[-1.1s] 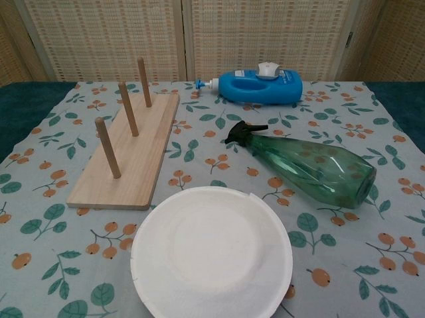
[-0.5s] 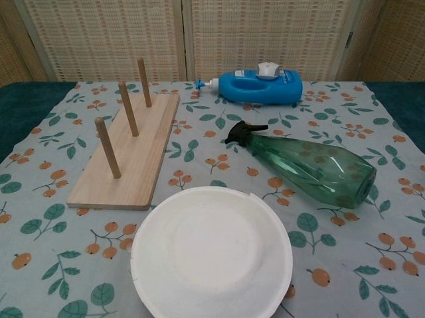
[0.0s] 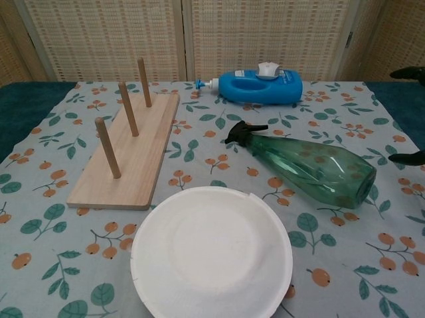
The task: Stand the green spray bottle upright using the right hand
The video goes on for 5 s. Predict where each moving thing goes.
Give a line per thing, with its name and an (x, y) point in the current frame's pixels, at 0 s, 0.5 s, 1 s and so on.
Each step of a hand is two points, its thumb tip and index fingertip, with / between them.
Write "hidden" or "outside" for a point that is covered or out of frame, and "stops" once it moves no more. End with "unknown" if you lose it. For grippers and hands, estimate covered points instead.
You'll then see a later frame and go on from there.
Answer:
green spray bottle: (312, 166) (311, 163) (306, 154) (313, 144) (309, 141) stops
right robot hand: (389, 158)/(390, 75) (339, 163)/(342, 86) (327, 178)/(325, 109) (364, 162)/(355, 94) (365, 156)/(349, 92) (349, 145)/(331, 82) (309, 137)/(292, 80) (267, 153)/(259, 115) (253, 157)/(248, 128) (247, 160)/(247, 135) (247, 157)/(252, 136)

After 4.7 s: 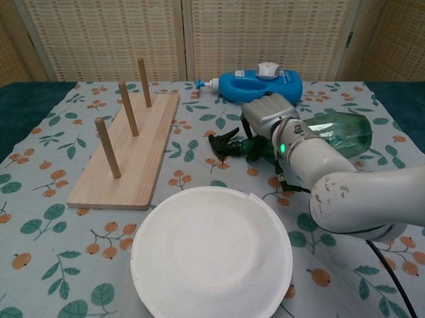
green spray bottle: (304, 140) (308, 140) (290, 112) (296, 84) (299, 84) (298, 89) (295, 94) (294, 99) stops
right robot hand: (247, 160)/(250, 137) (247, 155)/(254, 135) (243, 113)/(253, 93) (265, 59)/(287, 36) (287, 43)/(308, 21) (297, 40)/(316, 20) (293, 46)/(313, 24) (291, 55)/(313, 26) (293, 63)/(318, 23) (304, 85)/(320, 33) (399, 122)/(380, 56)

